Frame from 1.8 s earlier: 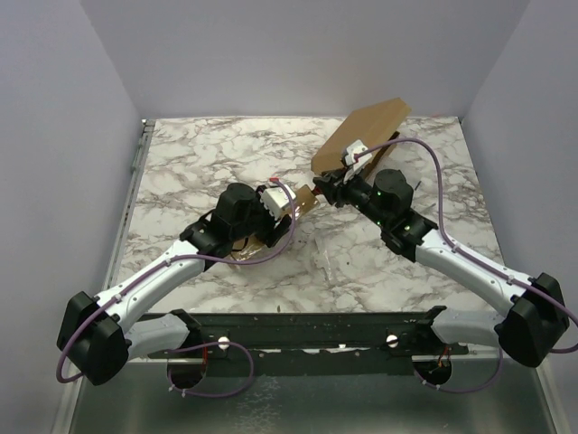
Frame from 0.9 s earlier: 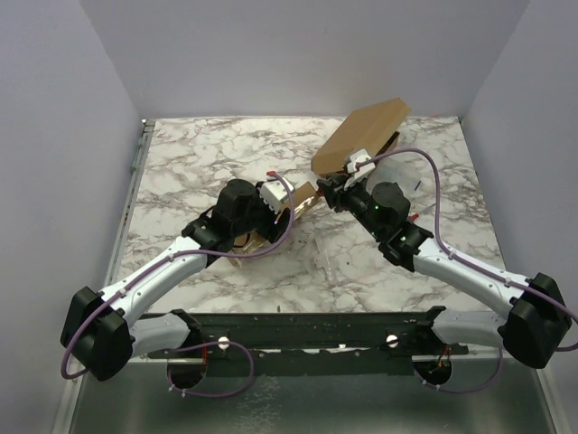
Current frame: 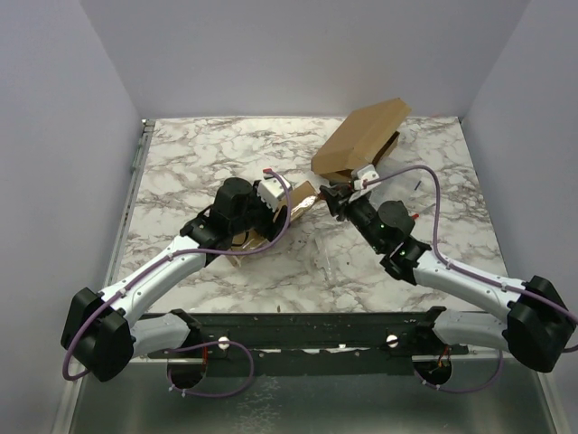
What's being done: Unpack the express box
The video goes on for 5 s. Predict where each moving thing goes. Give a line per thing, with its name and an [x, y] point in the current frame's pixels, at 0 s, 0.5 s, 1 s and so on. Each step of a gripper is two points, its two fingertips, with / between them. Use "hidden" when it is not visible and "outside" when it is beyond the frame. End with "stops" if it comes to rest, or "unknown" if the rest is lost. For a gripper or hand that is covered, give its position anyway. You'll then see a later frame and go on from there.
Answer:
red utility knife: [329, 194] [333, 189] [355, 213] [362, 257] [359, 253] [364, 251] stops
left gripper: [275, 235]/[259, 213] [274, 221]/[259, 199] [278, 196]/[266, 170] [271, 196]/[252, 184] [246, 206]/[233, 189] [225, 214]/[220, 197] [223, 224]/[232, 211] [221, 224]/[233, 215] [221, 224]/[235, 214] [222, 219]/[234, 209] [224, 215]/[233, 208]
right gripper: [321, 188]/[330, 204] [326, 182]/[336, 194] [348, 211]/[359, 209] [350, 250]/[368, 243] [318, 232]/[332, 208] [290, 212]/[292, 176] [285, 206]/[283, 172] stops

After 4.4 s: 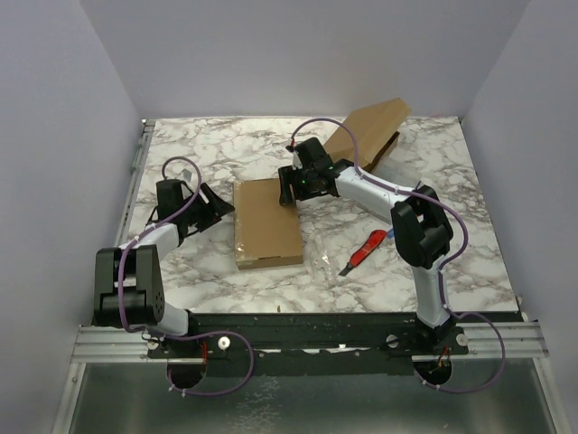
left gripper: [221, 220]/[235, 209] [224, 216]/[233, 208] [225, 212]/[229, 207] [229, 212]/[231, 206] [235, 213]/[238, 208] [237, 214]/[239, 209] [234, 216]/[237, 211] [230, 218]/[233, 213] [232, 231]/[235, 225] stops

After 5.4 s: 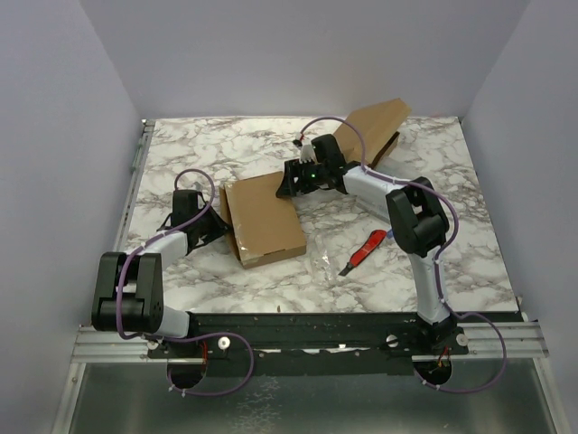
left gripper: [229, 232]/[232, 227] [229, 232]/[232, 227] [220, 240]/[237, 226] [233, 254]/[247, 244] [236, 262]/[247, 253] [235, 267]/[247, 257] [238, 267]/[247, 257] [232, 267]/[242, 254] [223, 268]/[236, 252] [226, 251]/[236, 239] [232, 234]/[237, 227]
right gripper: [277, 196]/[287, 164] [278, 196]/[289, 163] [288, 199]/[294, 162] [291, 212]/[295, 174] [292, 215]/[295, 178] [291, 215]/[294, 178] [290, 213]/[292, 177] [290, 208]/[291, 174] [291, 203]/[289, 170] [295, 197]/[292, 164] [299, 192]/[295, 158]

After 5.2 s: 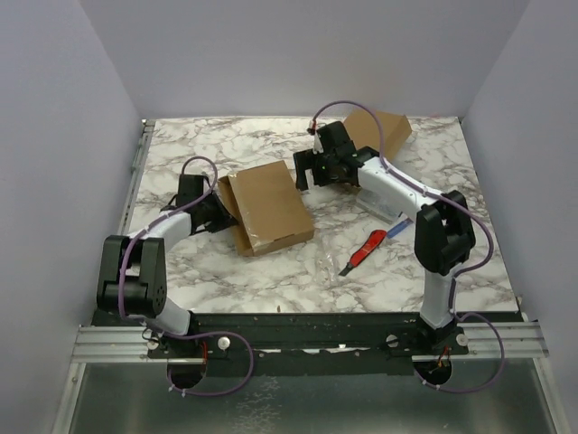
taped brown cardboard box: [266, 208] [239, 186] [233, 173] [229, 161] [240, 164] [233, 169] [215, 174] [201, 182] [197, 186] stops
plain brown cardboard box: [362, 149] [362, 149] [362, 149] [362, 149] [362, 149] [362, 149] [362, 149] [361, 149] [359, 148] [351, 143] [341, 133]
blue blister package: hidden hidden hidden [225, 178] [238, 183] [237, 187] [231, 188] stops
left gripper: [235, 225]/[238, 221] [215, 194]/[217, 190] [210, 178]/[213, 173] [207, 165]/[211, 159] [214, 166]/[219, 160] [207, 173]/[214, 165] [189, 182]/[198, 169] [186, 175]/[183, 141] [204, 167]/[187, 120] [217, 170]/[196, 124] [221, 176]/[199, 131]
right gripper: [301, 190]/[296, 156] [251, 206]/[244, 166] [263, 205]/[257, 166] [285, 202]/[280, 165] [277, 211]/[269, 178] [277, 209]/[270, 178] [281, 191]/[282, 155] [338, 163]/[352, 153] [364, 154]/[384, 170] [329, 130]/[356, 128] [298, 99]/[323, 76]

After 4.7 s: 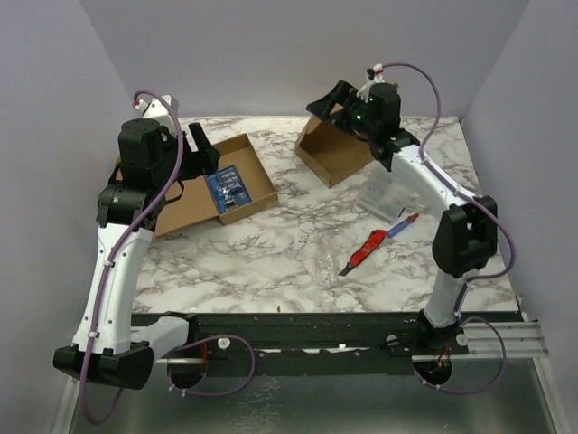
plain brown cardboard box: [345, 139] [338, 129] [336, 127] [340, 140] [343, 144] [344, 144] [345, 143] [346, 141] [351, 147] stops
left gripper: [218, 169]/[196, 124] [222, 179]/[201, 134] [230, 181]/[209, 140] [236, 184]/[214, 147] [252, 187]/[230, 151] [267, 188]/[244, 151] [278, 187]/[253, 152] [289, 186]/[265, 156] [294, 180]/[275, 158] [301, 175]/[288, 159] [308, 167]/[296, 154]
right gripper: [308, 108]/[339, 84] [293, 95]/[315, 71] [282, 92]/[301, 65] [299, 114]/[312, 77] [335, 147]/[351, 142] [348, 164]/[363, 185] [341, 155]/[357, 175] [343, 140]/[361, 159] [346, 132]/[367, 149] [341, 125]/[361, 143] [331, 119]/[354, 138]

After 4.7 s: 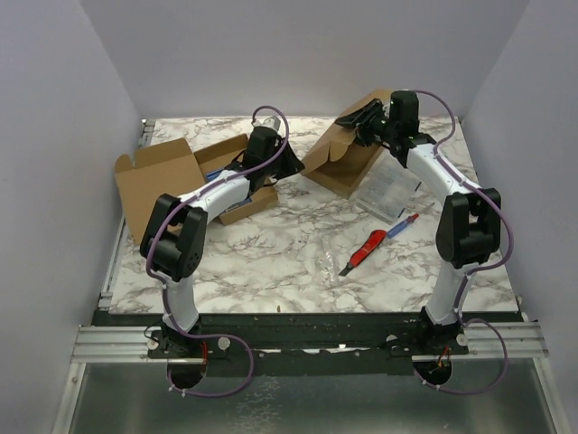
plain brown cardboard box: [350, 146] [350, 145] [349, 144] [349, 143] [350, 145] [350, 139] [350, 139] [350, 138] [347, 138] stops
left gripper: [304, 167]/[293, 154] [311, 168]/[299, 154] [319, 168]/[305, 155] [324, 169]/[310, 156] [325, 171]/[311, 158] [329, 165]/[314, 153] [330, 168]/[317, 156] [336, 164]/[320, 151] [324, 173]/[306, 158] [310, 156]/[295, 146] [321, 157]/[306, 146]
right gripper: [336, 121]/[358, 139] [327, 117]/[351, 137] [319, 113]/[343, 134] [312, 110]/[338, 132] [317, 112]/[342, 135] [314, 109]/[341, 131] [314, 111]/[341, 132] [314, 120]/[338, 136] [312, 137]/[322, 143] [311, 123]/[322, 131] [307, 127]/[318, 135]

